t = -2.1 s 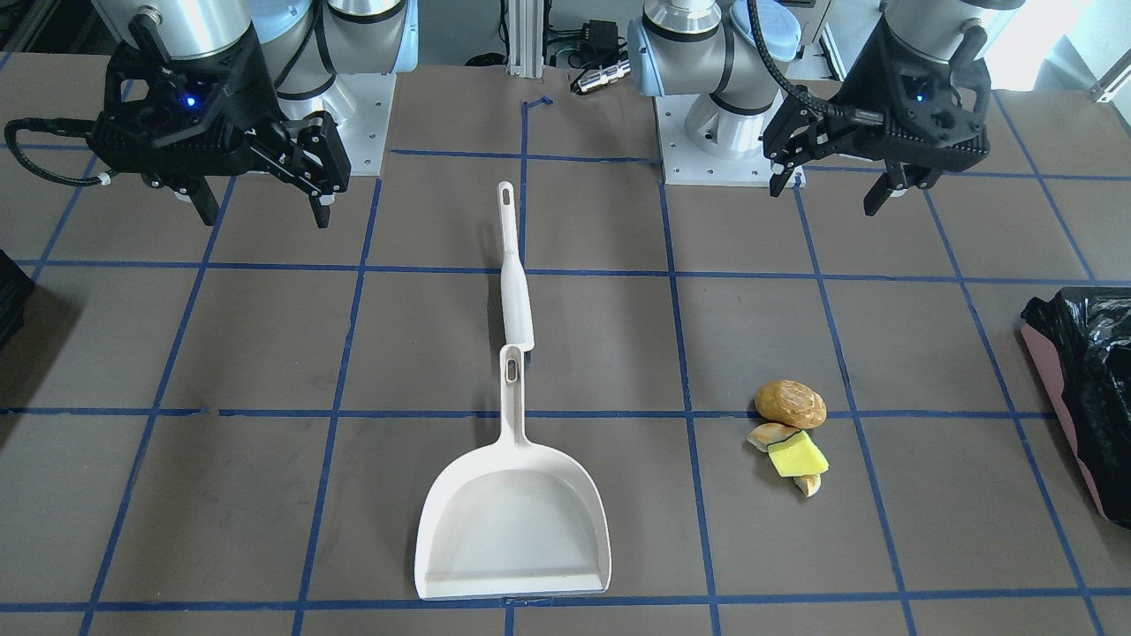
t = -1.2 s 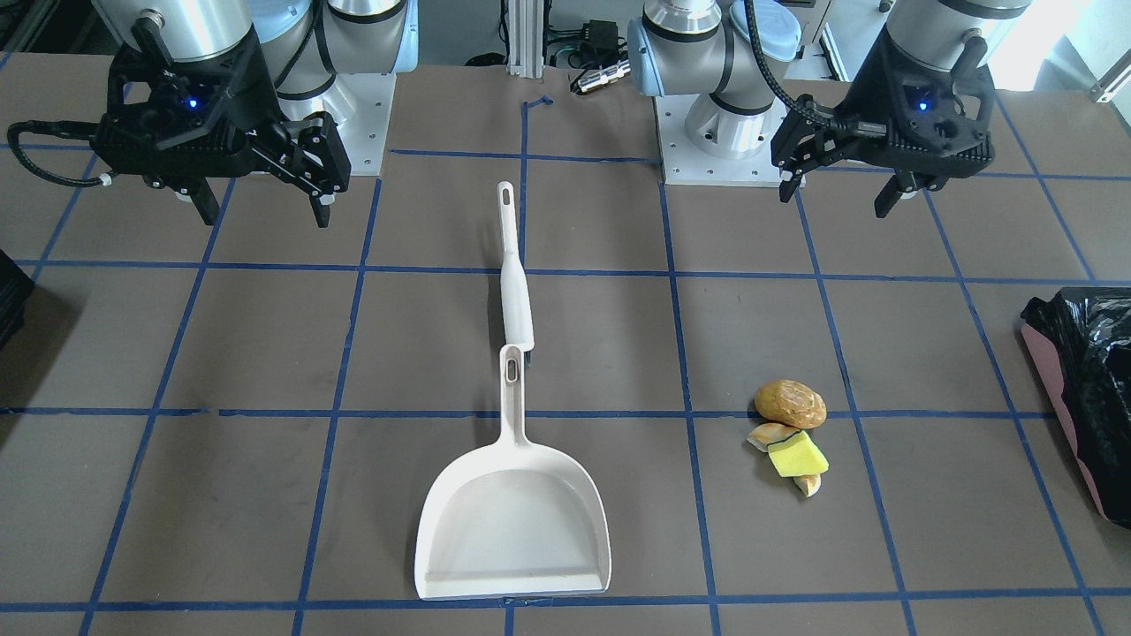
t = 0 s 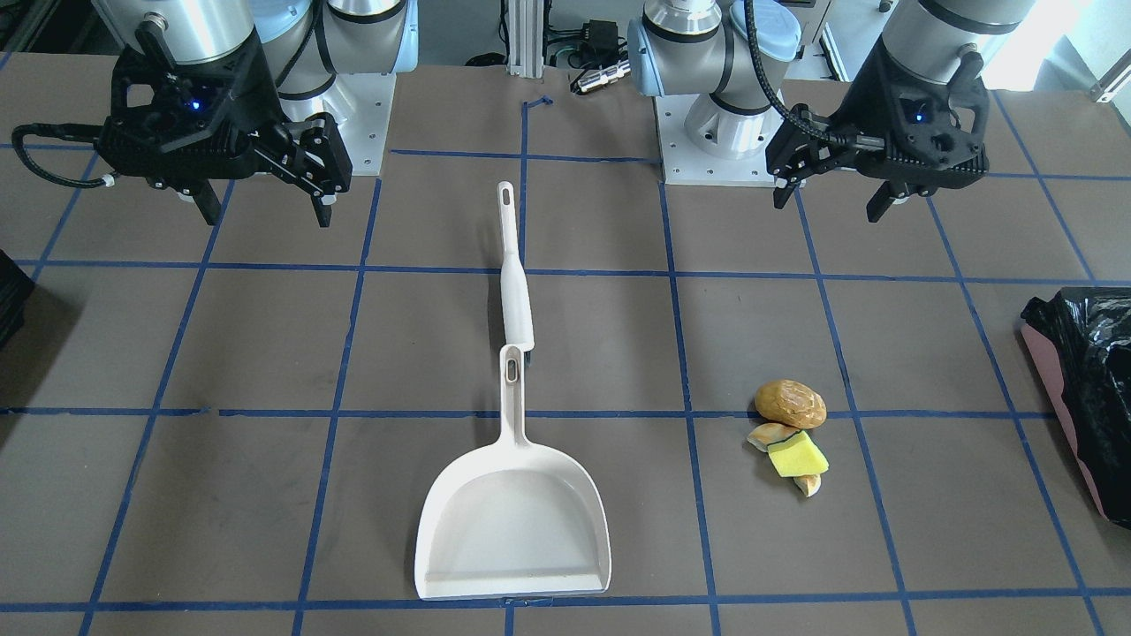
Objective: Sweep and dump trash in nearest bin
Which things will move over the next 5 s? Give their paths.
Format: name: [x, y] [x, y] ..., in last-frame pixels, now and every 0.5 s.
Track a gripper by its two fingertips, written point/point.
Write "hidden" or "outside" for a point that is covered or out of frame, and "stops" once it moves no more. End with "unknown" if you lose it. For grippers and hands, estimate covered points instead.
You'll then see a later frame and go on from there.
white hand brush: [514, 277] [514, 277] [514, 277] [514, 277] [514, 277] [514, 277] [514, 277] [514, 277] [509, 274] [496, 265] [483, 256]
robot's left gripper: [863, 217]/[778, 205] [857, 220]/[774, 209] [859, 241]/[776, 234] [857, 292]/[774, 288] [790, 364]/[707, 364] [693, 424]/[611, 426] [618, 434]/[541, 438] [567, 433]/[494, 433] [557, 408]/[491, 406] [545, 400]/[484, 396] [528, 401]/[500, 398]
robot's right gripper: [321, 220]/[218, 217] [367, 216]/[271, 217] [500, 201]/[424, 206] [533, 211]/[470, 216] [531, 220]/[475, 224] [533, 218]/[488, 222] [521, 219]/[501, 221] [517, 217]/[502, 218] [517, 214]/[502, 213] [528, 210]/[513, 204] [534, 215]/[521, 206]

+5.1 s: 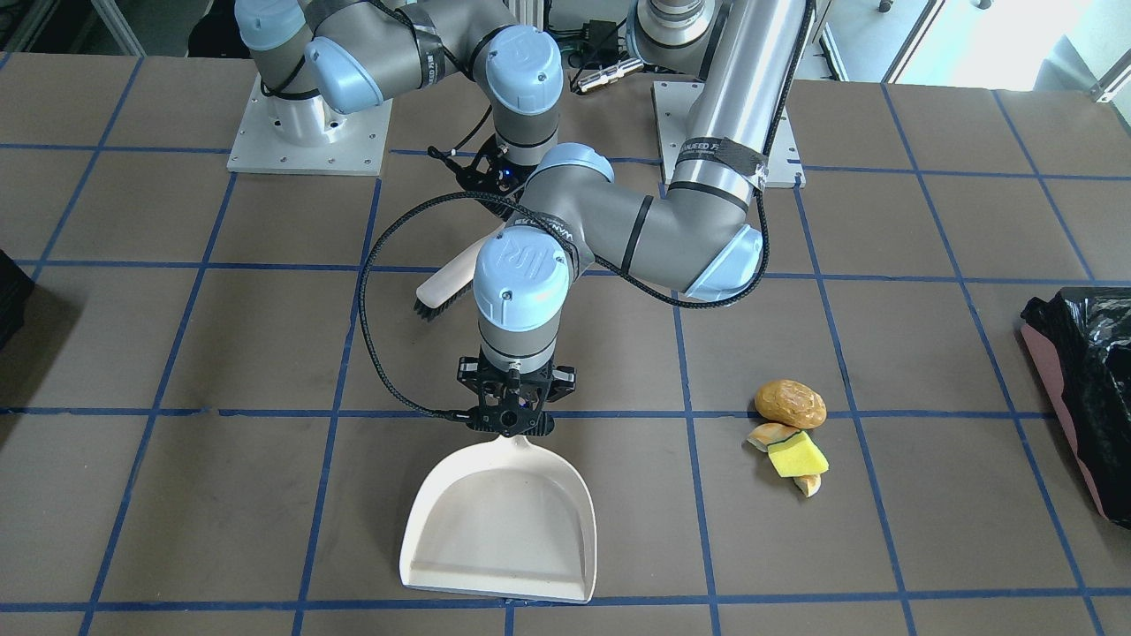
white hand brush: [481, 254] [479, 252] [480, 251] [482, 252] [484, 253] [486, 255] [508, 268] [549, 291] [590, 314] [639, 326] [691, 335]
white dustpan: [502, 505] [502, 504] [556, 504] [644, 504] [731, 504] [795, 464] [844, 437] [881, 428] [918, 419] stops
robot's left gripper: [528, 401]/[501, 398] [529, 398]/[505, 395] [575, 406]/[551, 401] [700, 403]/[674, 394] [799, 400]/[775, 386] [875, 390]/[854, 371] [971, 380]/[958, 357] [1020, 385]/[1011, 362] [1042, 404]/[1033, 381] [1029, 407]/[1020, 385] [1020, 411]/[1011, 390]
robot's right gripper: [534, 216]/[522, 206] [537, 219]/[526, 208] [538, 219]/[527, 208] [539, 221]/[528, 209] [543, 223]/[532, 212] [548, 224]/[537, 213] [548, 226]/[537, 215] [571, 250]/[560, 239] [640, 279]/[628, 268] [719, 267]/[705, 256] [759, 281]/[744, 271]

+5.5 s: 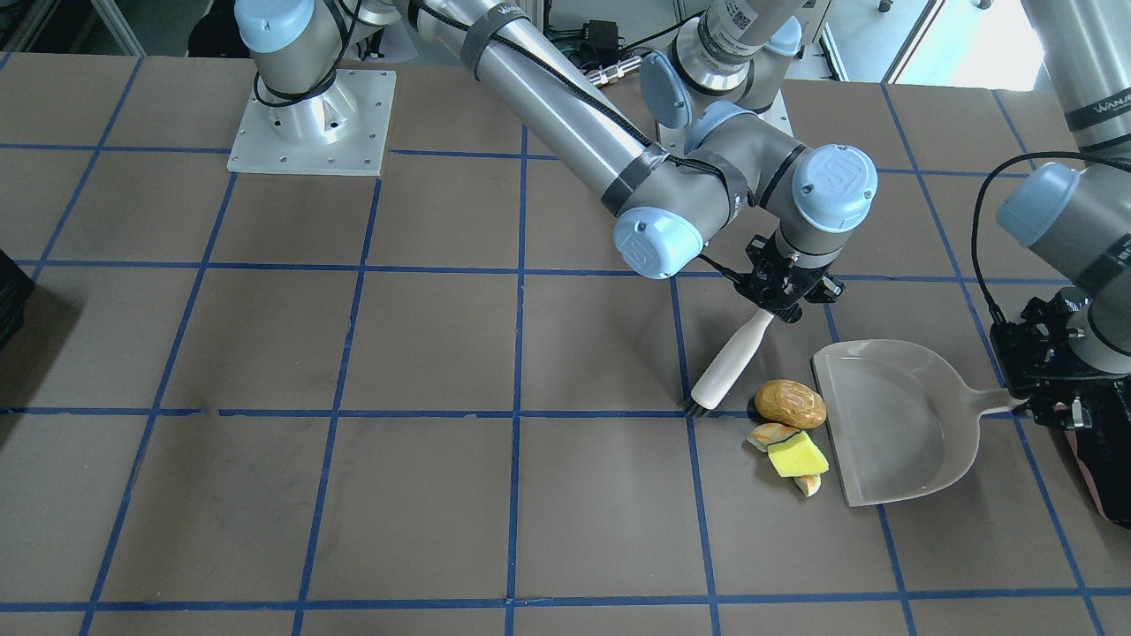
white hand brush: [744, 345] [779, 348] [813, 352] [831, 359] [799, 375] [766, 391] [753, 414] [773, 426] [811, 412] [827, 398] [818, 383]
brown bread roll: [790, 403] [822, 414] [854, 425] [879, 433] [880, 434] [881, 434] [885, 439] [895, 442] [911, 437] [919, 431] [918, 422]
yellow sponge piece: [797, 456] [804, 462] [811, 469] [816, 473] [816, 473] [816, 473] [816, 473] [833, 469] [875, 458] [893, 439] [883, 412]
pale curved croissant: [786, 458] [796, 463] [806, 469] [813, 473] [813, 473] [813, 473] [813, 473] [829, 472] [869, 470] [889, 464] [884, 454]
robot's right gripper: [787, 295]/[772, 286] [790, 297]/[774, 292] [804, 289]/[787, 289] [815, 271]/[798, 275] [803, 263]/[785, 262] [784, 306]/[768, 298] [794, 365]/[778, 356] [777, 352]/[760, 348] [781, 345]/[764, 349] [789, 330]/[776, 339] [780, 318]/[768, 329]

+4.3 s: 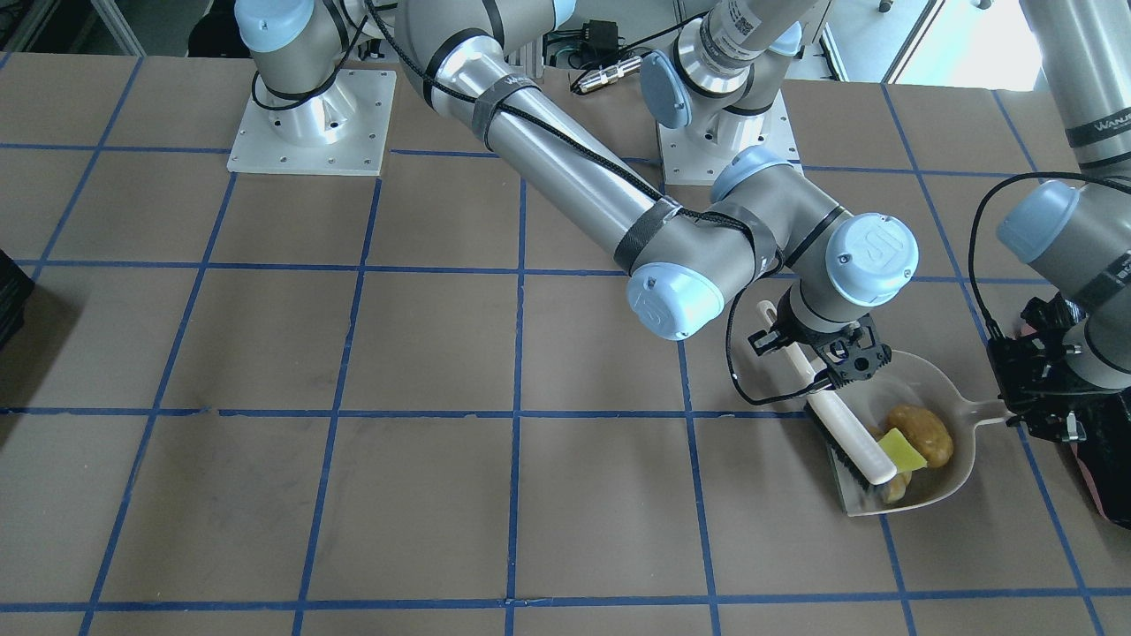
white hand brush: [831, 405] [822, 390] [813, 375] [765, 363] [680, 354] [617, 336] [569, 313] [522, 290] stops
white dustpan: [908, 429] [908, 429] [907, 429] [905, 428] [902, 426] [943, 416] [1014, 399] [1085, 382] hidden hidden hidden
brown bread roll: [919, 435] [918, 426] [917, 417] [918, 413] [919, 412] [964, 400] [1040, 381] [1116, 362] hidden hidden hidden
yellow sponge piece: [898, 452] [888, 424] [878, 397] [873, 383] [873, 383] [921, 372] [1001, 354] [1081, 335] hidden hidden hidden
pale curved croissant: [891, 468] [886, 458] [882, 448] [880, 442] [879, 441] [928, 430] [1011, 414] [1095, 398] hidden hidden hidden
robot's left gripper: [1008, 422]/[1000, 400] [1007, 421]/[999, 399] [1006, 421]/[998, 399] [1006, 421]/[998, 399] [1004, 424]/[996, 402] [1035, 410]/[1026, 387] outside/[1128, 357] outside outside outside outside
robot's right gripper: [785, 338]/[769, 345] [789, 326]/[777, 336] [768, 304]/[756, 315] [729, 299]/[713, 306] [673, 274]/[654, 276] [585, 243]/[567, 243] [525, 219]/[508, 219] [520, 216]/[503, 216] [521, 222]/[505, 222] [528, 232]/[503, 232] [536, 234]/[495, 233]

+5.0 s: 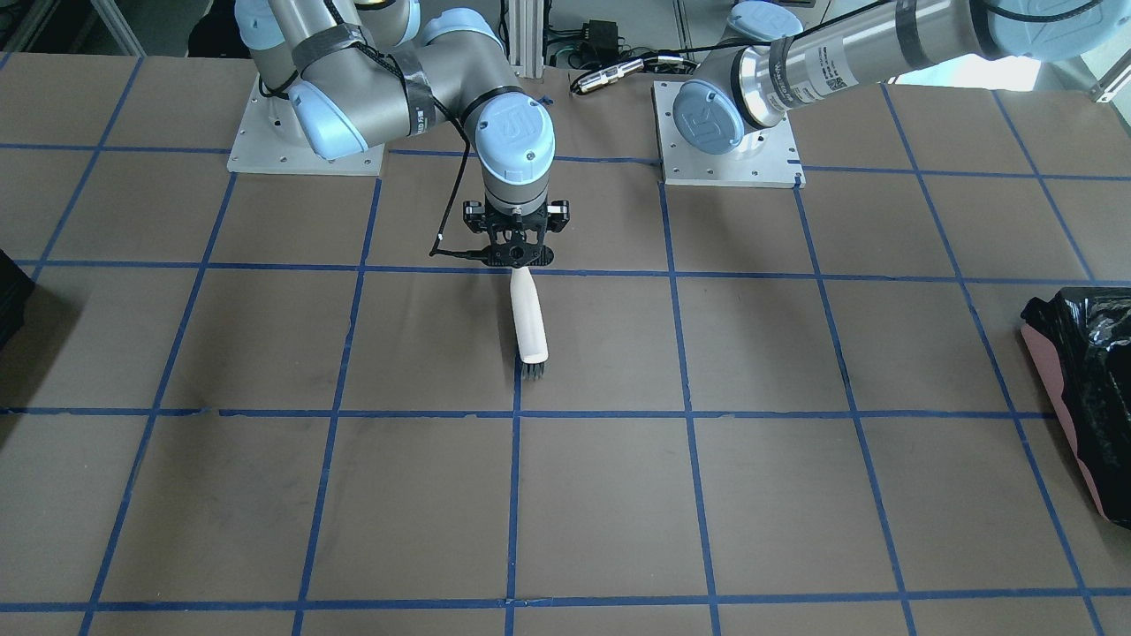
white dustpan: hidden hidden hidden hidden hidden hidden hidden [1110, 498] [1066, 518] [980, 538] [838, 539]
robot's left gripper: outside outside outside outside outside outside outside outside outside [1045, 429]/[1013, 414] [892, 429]/[862, 417]
robot's right gripper: [536, 234]/[495, 233] [538, 237]/[494, 237] [551, 232]/[486, 232] [544, 168]/[460, 166] [418, 171]/[325, 165] [320, 175]/[222, 170] [296, 211]/[194, 207] stops

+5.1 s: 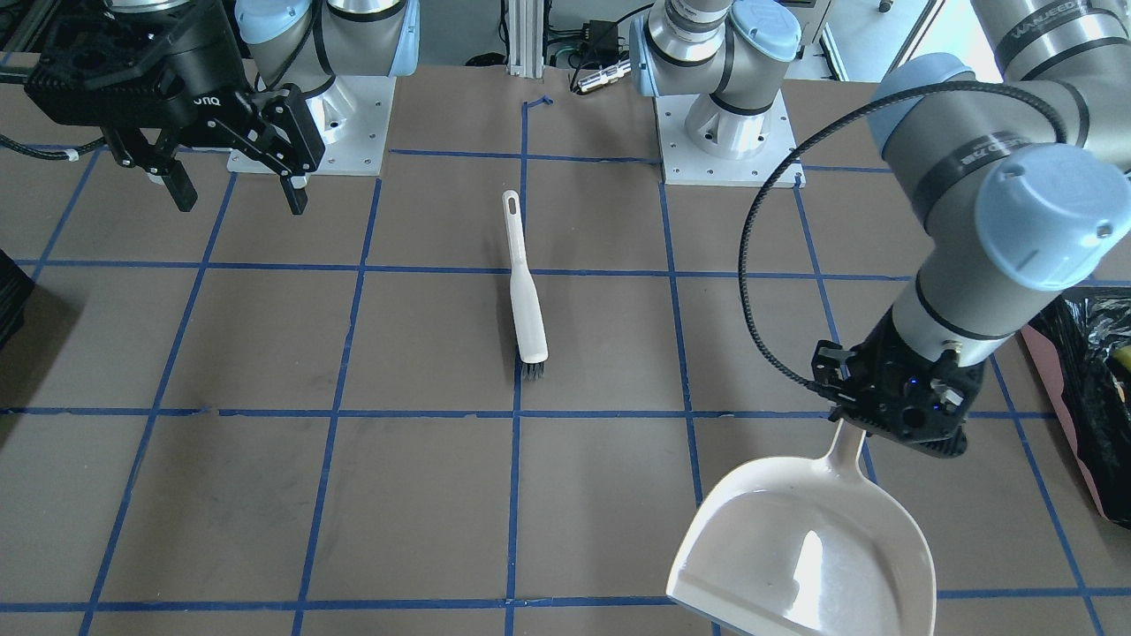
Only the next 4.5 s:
white dustpan: [811, 539] [718, 535] [627, 532] [580, 540] [532, 548] [513, 548] [514, 543] stops
robot's left gripper: [867, 427]/[838, 415] [756, 410]/[729, 399] [675, 415]/[648, 407] [610, 443]/[583, 439] [555, 440]/[529, 438] [536, 434]/[511, 431] [539, 428]/[514, 426] [538, 427]/[512, 424] [538, 422]/[508, 419] [554, 418]/[496, 412]

